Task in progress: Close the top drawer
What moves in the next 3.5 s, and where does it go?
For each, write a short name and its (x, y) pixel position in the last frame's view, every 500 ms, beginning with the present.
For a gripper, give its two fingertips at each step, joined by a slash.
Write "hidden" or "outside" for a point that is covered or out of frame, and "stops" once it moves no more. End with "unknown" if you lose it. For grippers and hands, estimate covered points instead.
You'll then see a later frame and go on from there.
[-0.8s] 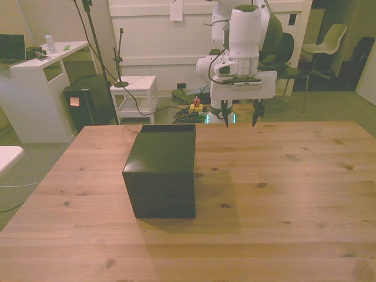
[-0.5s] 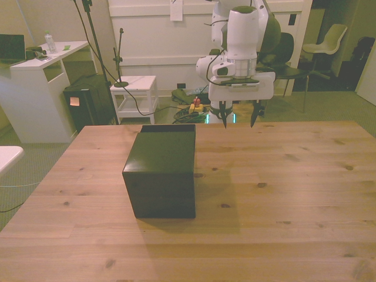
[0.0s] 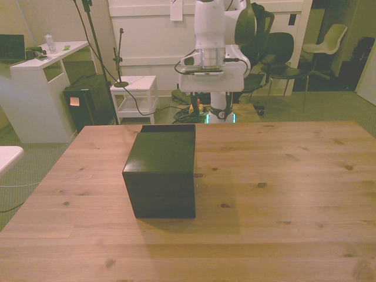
gripper: (202, 118)/(226, 117) (174, 106)/(197, 106) (154, 109)/(178, 110) (159, 114)/(179, 115) (156, 115)/(168, 116) (159, 122)/(160, 122) (162, 127)/(162, 127) (161, 130)/(161, 130)

